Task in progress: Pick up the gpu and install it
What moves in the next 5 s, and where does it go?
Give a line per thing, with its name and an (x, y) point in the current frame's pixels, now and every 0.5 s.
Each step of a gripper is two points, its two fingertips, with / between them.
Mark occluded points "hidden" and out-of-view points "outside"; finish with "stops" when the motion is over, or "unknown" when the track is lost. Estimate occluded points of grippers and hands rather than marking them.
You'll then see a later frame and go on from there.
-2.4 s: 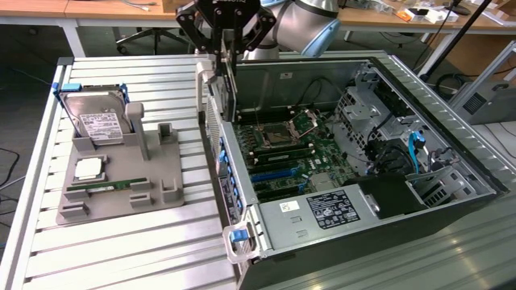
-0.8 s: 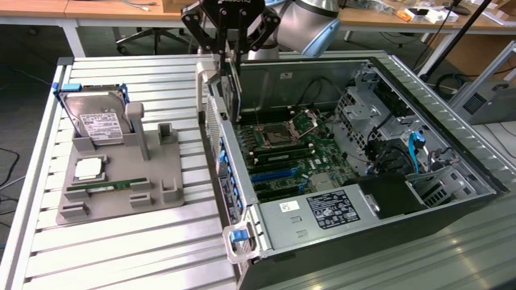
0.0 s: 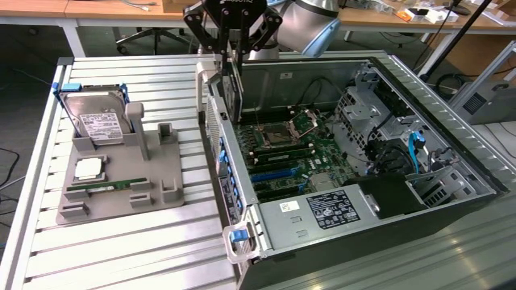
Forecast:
graphics card: (234, 80) (235, 80) (236, 79) (238, 79) (240, 79) (242, 78) (244, 78) (246, 78) (248, 78) (251, 78) (253, 77)
gripper: (236, 71)/(225, 71) (237, 71)/(226, 71) (238, 71)/(228, 71) (240, 71)/(230, 71) (242, 71)/(231, 71) (244, 71)/(233, 71) (246, 70)/(235, 71) (248, 70)/(238, 71) (251, 70)/(241, 70) stops

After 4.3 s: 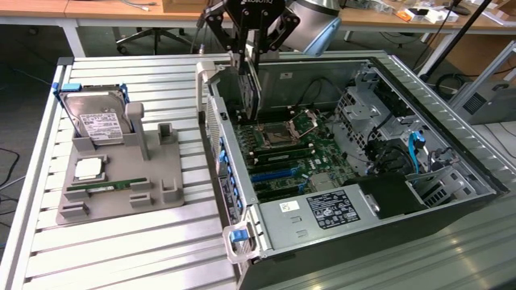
graphics card: (250, 78) (252, 78) (255, 77) (258, 77) (262, 77) (266, 77) (268, 77) (271, 77) (272, 77) stops
gripper: (252, 70)/(242, 70) (254, 70)/(244, 70) (256, 70)/(246, 70) (257, 70)/(247, 70) (260, 70)/(249, 70) (267, 70)/(257, 70) (271, 70)/(261, 70) (272, 69)/(262, 70) (274, 69)/(264, 70) stops

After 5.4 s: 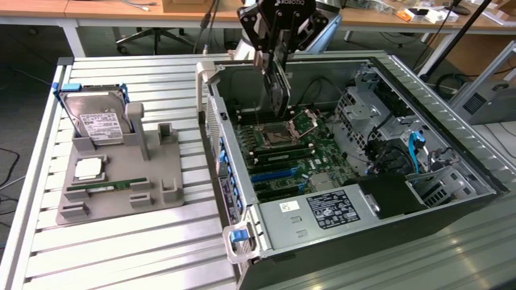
graphics card: (277, 77) (280, 77) (282, 77) (284, 77) (286, 77) (288, 77) (291, 77) (292, 77) stops
gripper: (278, 69)/(269, 70) (281, 69)/(272, 69) (284, 69)/(274, 69) (286, 69)/(276, 69) (288, 69)/(278, 69) (290, 69)/(281, 69) (292, 69)/(283, 69) (294, 69)/(284, 69) stops

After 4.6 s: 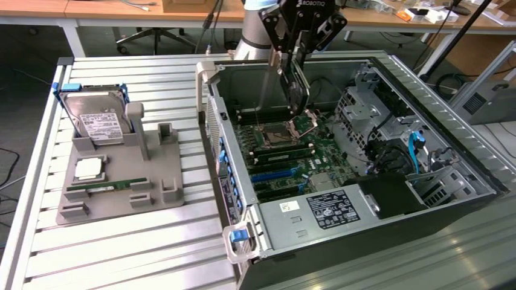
graphics card: (294, 77) (295, 77) (297, 77) (298, 77) (298, 77) (299, 77) (301, 77) (302, 77) stops
gripper: (296, 69)/(286, 69) (297, 69)/(287, 69) (297, 69)/(288, 69) (298, 69)/(289, 69) (299, 69)/(290, 69) (300, 69)/(291, 69) (301, 69)/(292, 69) (303, 69)/(293, 69) (304, 69)/(294, 69) stops

